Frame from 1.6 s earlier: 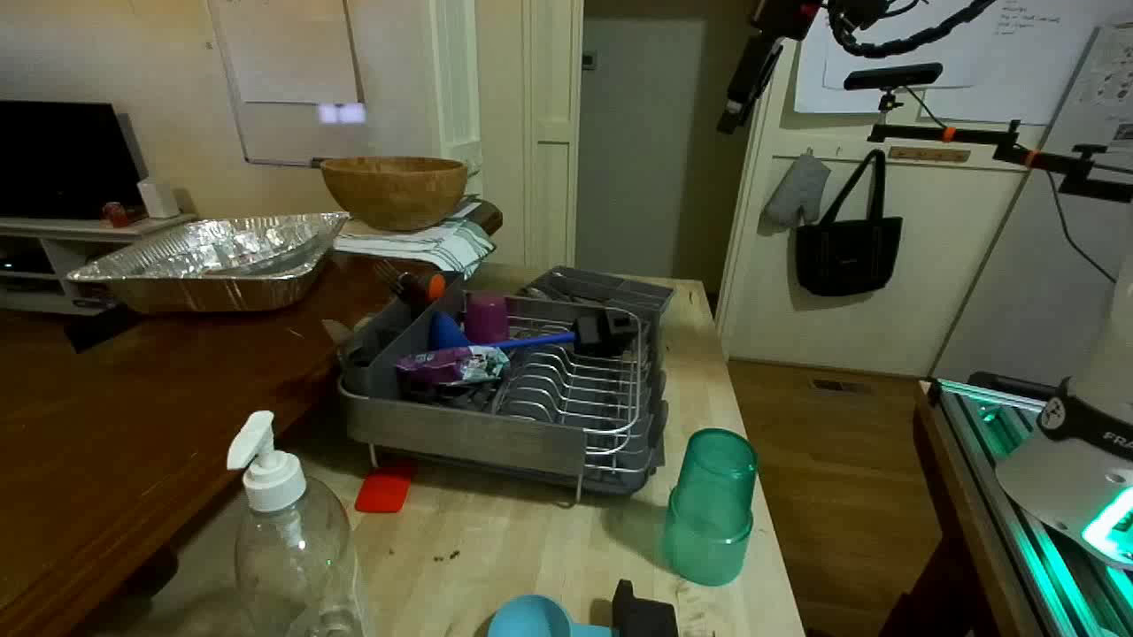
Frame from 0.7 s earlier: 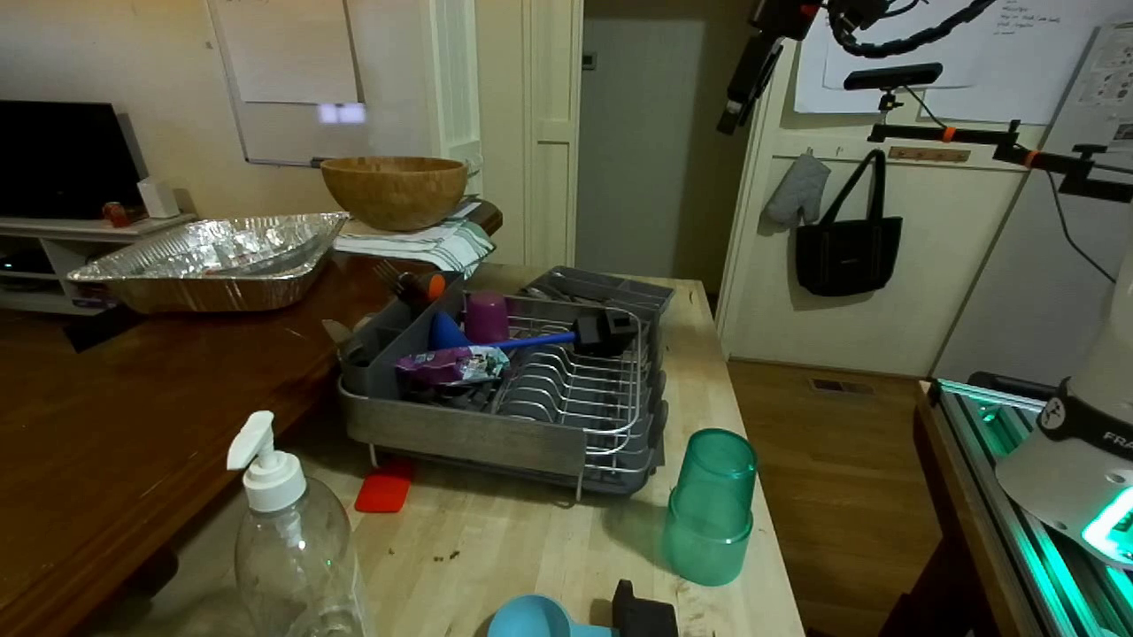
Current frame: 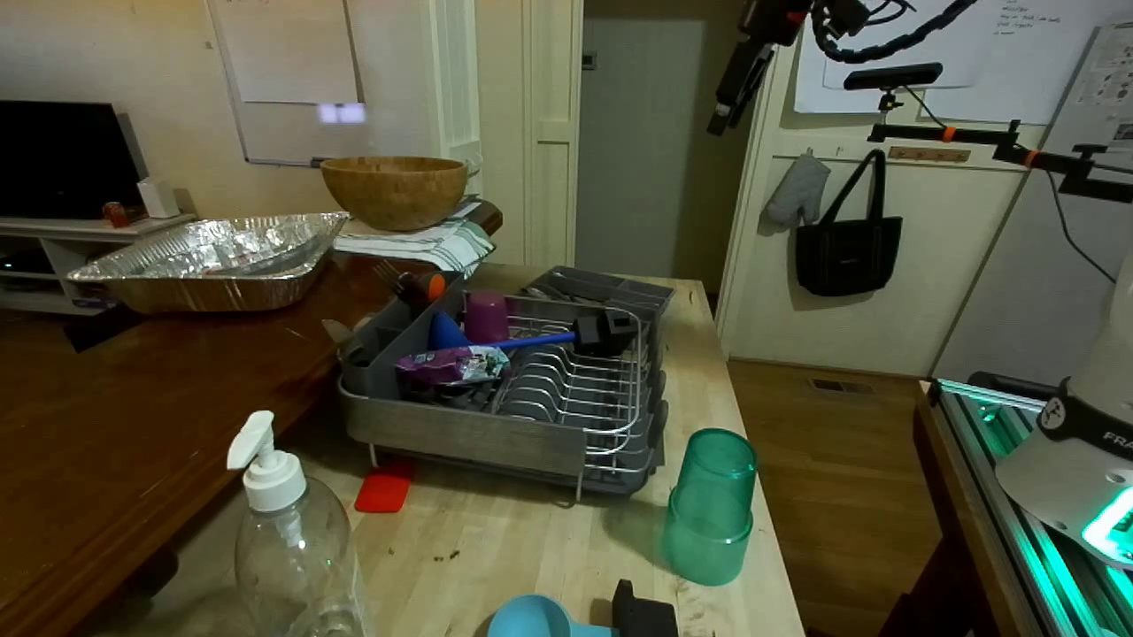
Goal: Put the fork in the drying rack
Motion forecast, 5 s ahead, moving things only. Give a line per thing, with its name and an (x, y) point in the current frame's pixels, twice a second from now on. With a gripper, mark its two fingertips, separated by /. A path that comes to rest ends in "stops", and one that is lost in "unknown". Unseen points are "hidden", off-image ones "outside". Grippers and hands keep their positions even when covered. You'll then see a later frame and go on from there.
gripper: (727, 127)/(714, 135) (697, 148)/(678, 159) (687, 182)/(666, 196) (686, 175)/(665, 188) (685, 176)/(664, 188) (657, 209)/(636, 224) (631, 255)/(610, 271) (627, 255)/(606, 271) (607, 281)/(586, 300) (594, 297)/(574, 314) (590, 290)/(568, 308)

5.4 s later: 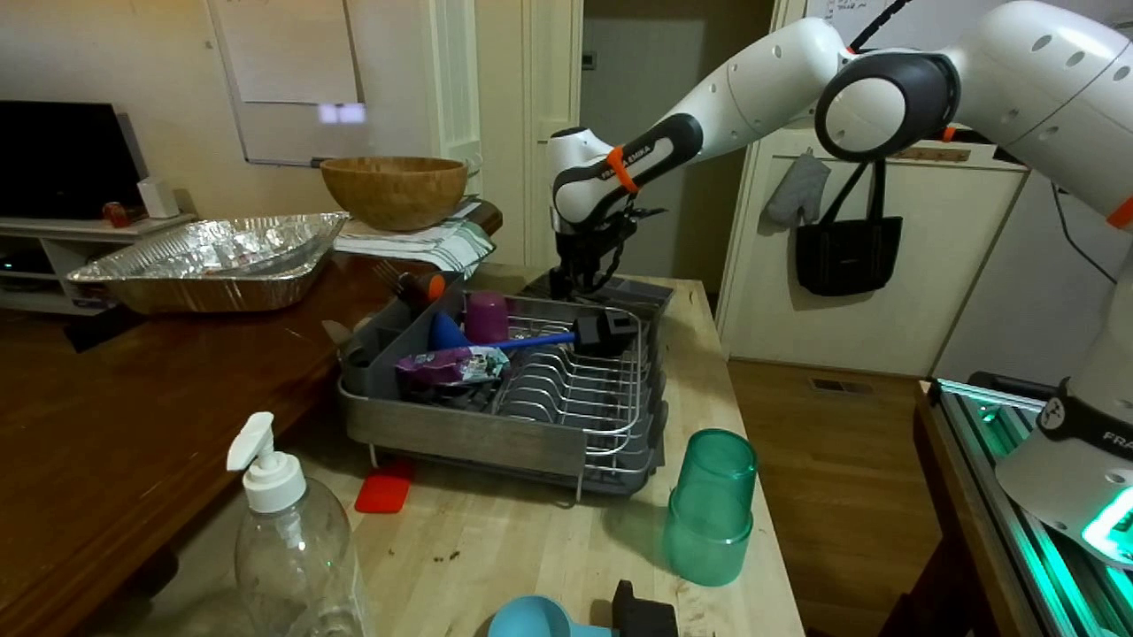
silver table knife: (572, 296) (572, 296) (572, 296) (573, 294) (568, 277) (559, 249) (547, 233) (548, 199) (515, 170) (485, 166) (468, 191)
gripper: (588, 291)/(568, 308) (584, 296)/(569, 308) (595, 306)/(584, 317) (595, 306)/(591, 309) (586, 288)/(584, 290) (569, 265)/(566, 267) (554, 253)/(552, 255) (552, 220)/(551, 221) (512, 190)/(512, 191) (484, 198)/(485, 199) (469, 222)/(471, 223)

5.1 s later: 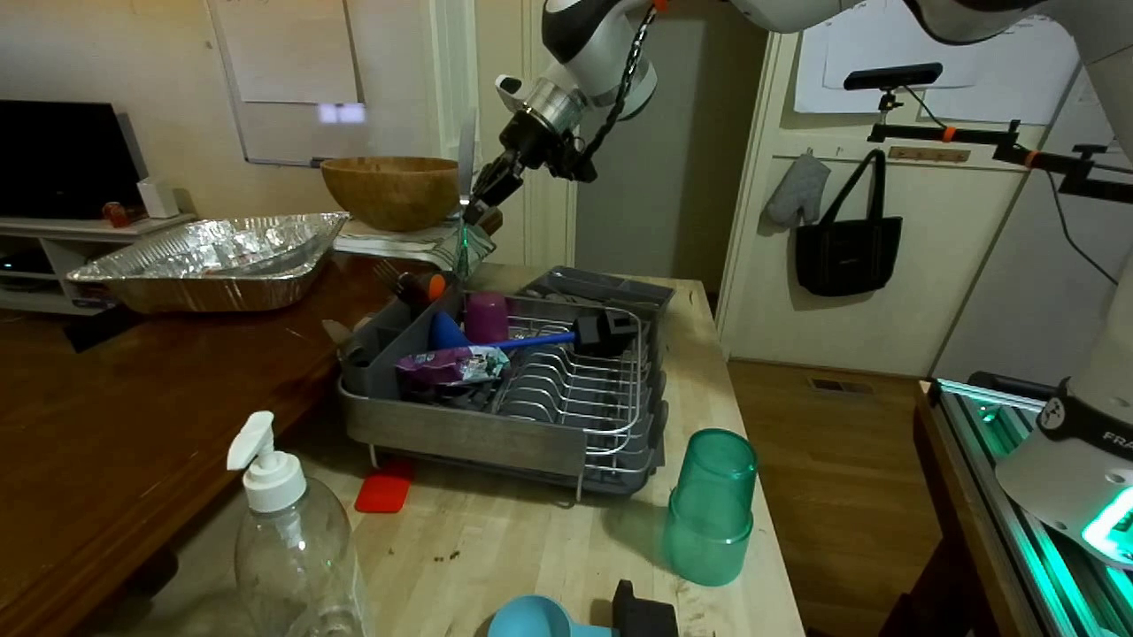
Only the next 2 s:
silver table knife: (466, 195) (449, 193) (441, 215) (444, 243) (464, 258)
gripper: (467, 223)/(468, 224) (451, 222)/(452, 223) (444, 245)/(446, 246) (450, 267)/(452, 269) (469, 249)/(476, 259)

